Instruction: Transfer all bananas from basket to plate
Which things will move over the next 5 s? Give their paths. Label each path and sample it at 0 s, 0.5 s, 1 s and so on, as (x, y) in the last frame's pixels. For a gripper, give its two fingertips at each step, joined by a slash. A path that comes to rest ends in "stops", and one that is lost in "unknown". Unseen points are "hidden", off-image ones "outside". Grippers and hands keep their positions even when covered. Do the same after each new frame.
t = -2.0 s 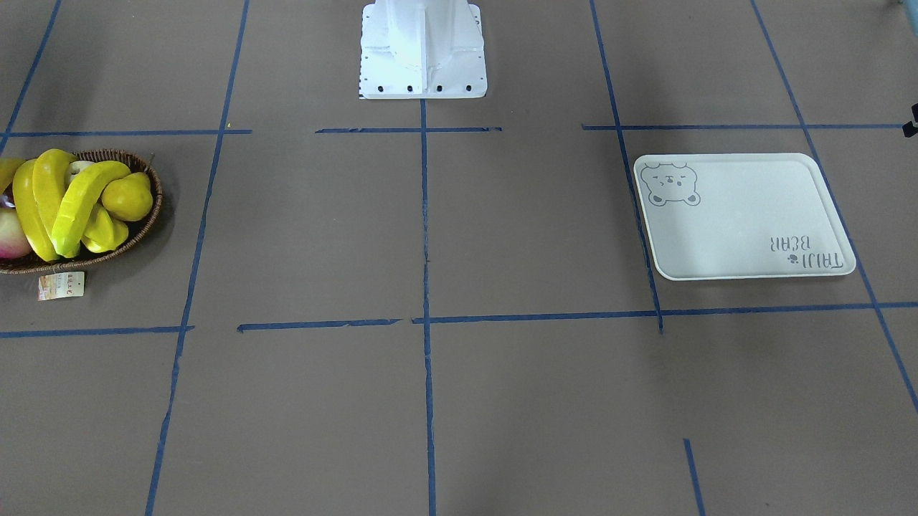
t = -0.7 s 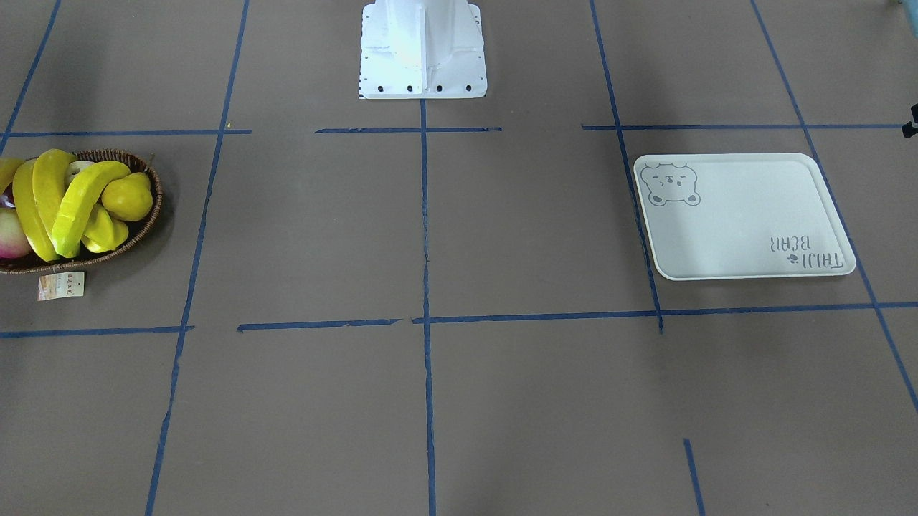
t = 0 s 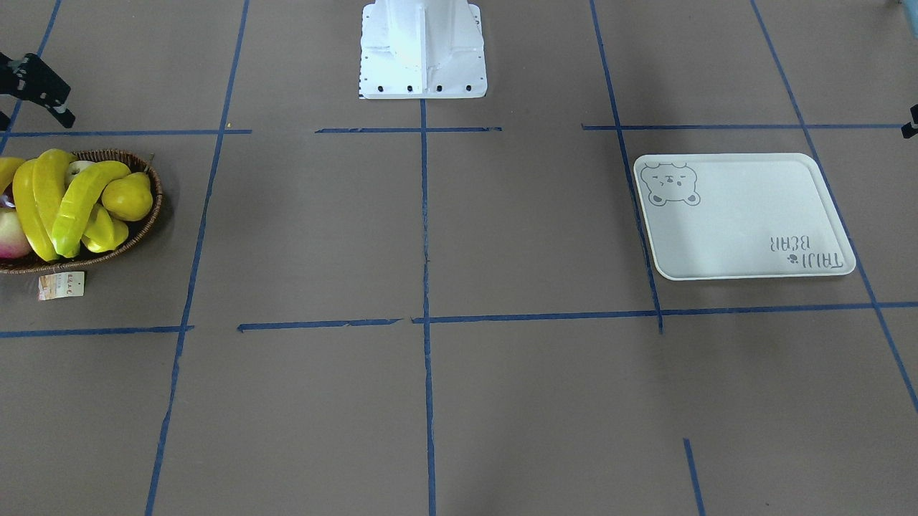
greenish-yellow banana: (79, 204) (79, 204) (79, 204) (79, 204) (82, 194) (86, 183) (90, 172) (156, 177) (233, 181) (305, 169) (348, 161)
robot's left gripper: outside/(905, 135) outside/(905, 135) outside/(905, 135) outside/(904, 135) outside/(904, 135) outside/(904, 135) outside/(904, 135) outside/(901, 141) outside/(898, 179) (879, 205)/(825, 189) (734, 206)/(687, 190)
robot's right gripper: (69, 124)/(9, 128) (141, 157)/(90, 149) (131, 172)/(85, 165) (121, 178)/(79, 170) (119, 179)/(87, 174) (125, 162)/(105, 160) (125, 141)/(106, 141) (174, 142)/(156, 145) (257, 144)/(239, 150) (327, 128)/(310, 136) (381, 121)/(368, 132)

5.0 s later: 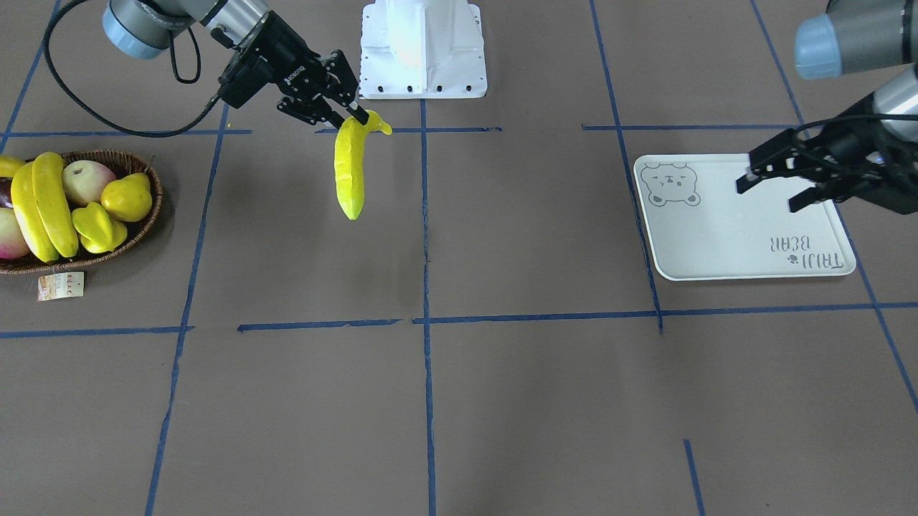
greenish-yellow banana: (350, 161) (403, 164) (454, 168) (467, 170) (475, 172) (479, 173) (494, 179) (538, 186) (647, 195) (757, 204) (789, 213)
robot's left gripper: (726, 206)/(679, 189) (612, 187)/(565, 172) (553, 176)/(506, 162) (509, 175)/(461, 163) (489, 181)/(448, 172) (476, 184)/(458, 181) (479, 184)/(461, 181) (531, 207)/(514, 207) (663, 236)/(650, 242) (765, 225)/(755, 234) (823, 224)/(813, 233)
robot's right gripper: (384, 121)/(370, 132) (433, 122)/(421, 134) (468, 128)/(454, 140) (489, 129)/(474, 141) (492, 128)/(477, 140) (492, 129)/(477, 141) (494, 123)/(464, 147) (471, 126)/(430, 149) (402, 150)/(353, 159) (319, 155)/(263, 159) (298, 155)/(241, 158)

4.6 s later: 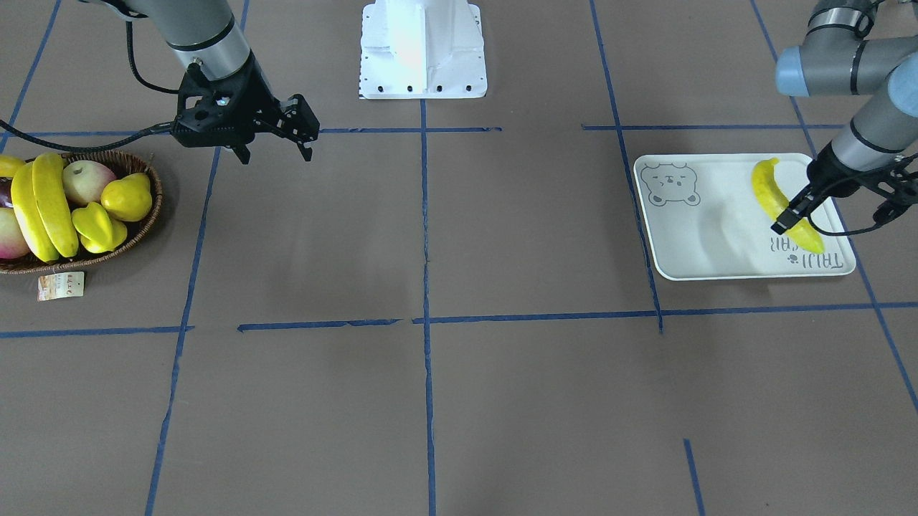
greenish-yellow banana: (780, 206) (792, 215) (803, 223) (812, 229) stops
robot's left gripper: (783, 223)/(773, 232) (826, 227)/(815, 236) (827, 237)/(816, 246) (833, 229)/(804, 244) (822, 231)/(792, 239) stops
robot's right gripper: (309, 156)/(252, 160) (298, 154)/(241, 157) (298, 154)/(240, 157) (265, 156)/(206, 157) (170, 146)/(106, 152) (107, 142)/(41, 154) (85, 162)/(23, 175) (79, 171)/(29, 181) (74, 175)/(33, 182) (68, 177)/(39, 183) (62, 174)/(38, 179)

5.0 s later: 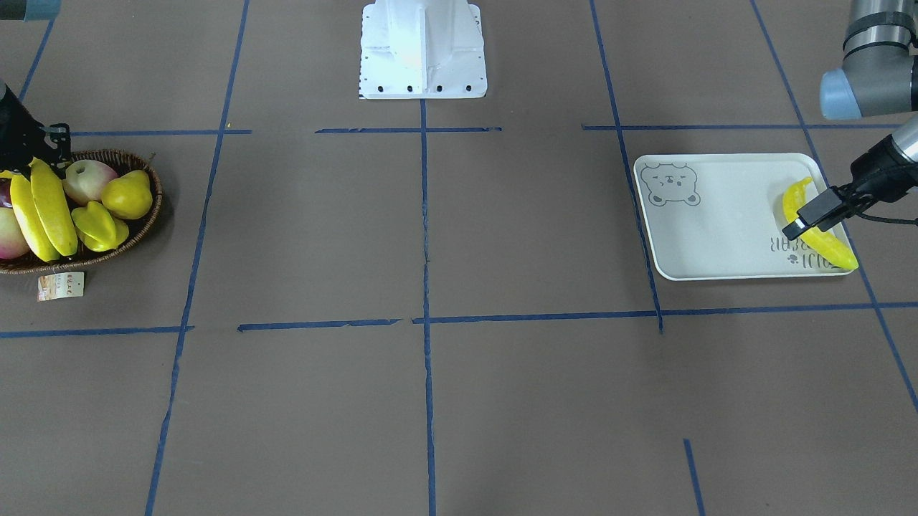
curved yellow banana: (52, 201) (68, 191) (87, 182) (180, 178) (272, 175) (340, 172) (386, 168) (432, 165) (432, 165) (432, 165) (464, 173)
robot's left gripper: (817, 229)/(786, 236) (809, 230)/(778, 236) (777, 234)/(744, 232) (708, 238)/(675, 234) (617, 229)/(583, 225) (525, 206)/(489, 202) (460, 187)/(421, 181) (444, 185)/(405, 179) (437, 187)/(407, 184) (430, 191)/(416, 189) (440, 195)/(426, 194)
robot's right gripper: (61, 173)/(36, 178) (51, 147)/(25, 151) (106, 150)/(81, 153) (202, 157)/(184, 163) (302, 151)/(287, 158) (393, 133)/(379, 143) (435, 132)/(421, 142) (443, 134)/(429, 145) (443, 134)/(429, 145) (443, 136)/(429, 146) (448, 122)/(412, 150)

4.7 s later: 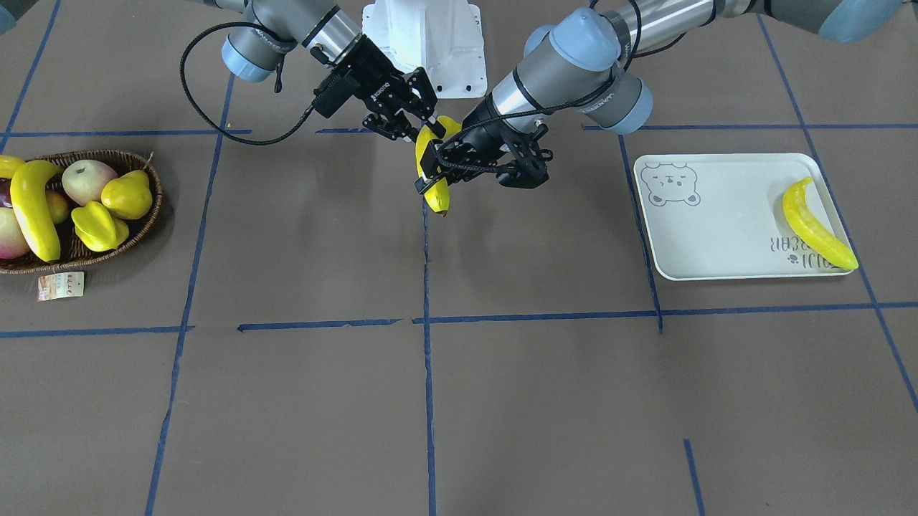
curved yellow banana: (432, 165) (496, 181) (560, 197) (624, 212) (680, 220) (736, 226) (784, 232) stops
robot's left gripper: (434, 192)/(420, 191) (461, 205)/(448, 205) (544, 231)/(532, 236) (642, 241)/(631, 250) (740, 241)/(729, 251) (782, 250)/(771, 260) (819, 251)/(797, 268) (817, 234)/(784, 253) (784, 233)/(749, 246) (765, 232)/(729, 243) (760, 233)/(724, 243)
robot's right gripper: (446, 131)/(421, 150) (445, 118)/(409, 146) (416, 123)/(371, 140) (357, 146)/(305, 151) (332, 149)/(277, 152) (331, 148)/(276, 151) (330, 148)/(275, 151) (296, 141)/(240, 145) (206, 142)/(145, 150) (116, 139)/(49, 149) (75, 145)/(10, 160)

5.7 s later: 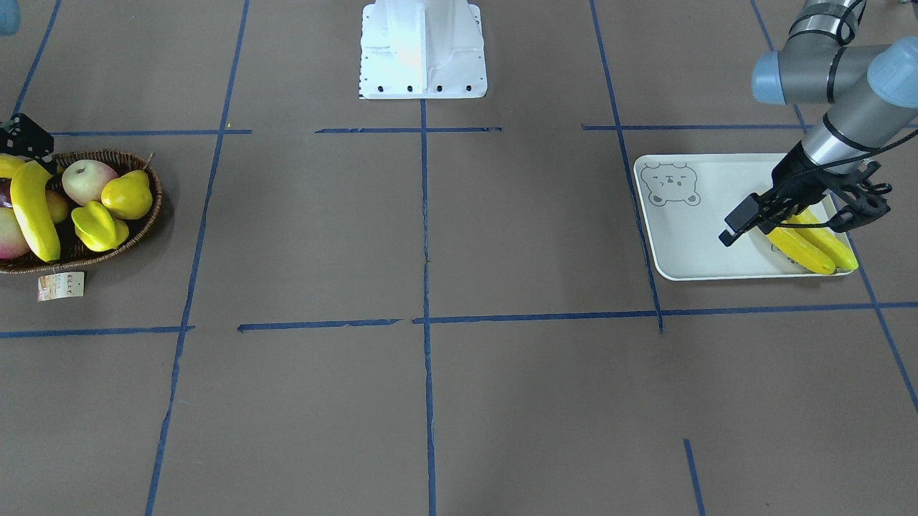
thick yellow banana: (32, 208) (32, 208) (32, 208) (34, 202) (40, 190) (46, 177) (112, 178) (223, 172) (346, 156) (405, 151) (427, 151)
robot's left gripper: (759, 232)/(723, 243) (759, 232)/(722, 243) (759, 232)/(722, 243) (759, 232)/(723, 242) (759, 231)/(722, 242) (750, 232)/(713, 240) (703, 237)/(666, 239) (615, 231)/(578, 231) (545, 209)/(505, 204) (485, 180)/(444, 177) (450, 173)/(409, 170)
robot's right gripper: (54, 173)/outside (55, 180)/(4, 191) (57, 182)/(14, 191) (48, 185)/(25, 190) (48, 169)/(23, 175) (51, 138)/(25, 144) (141, 148)/(117, 154) (273, 146)/(251, 151) (379, 123)/(359, 130) (439, 122)/(418, 129) (457, 122)/(437, 130)

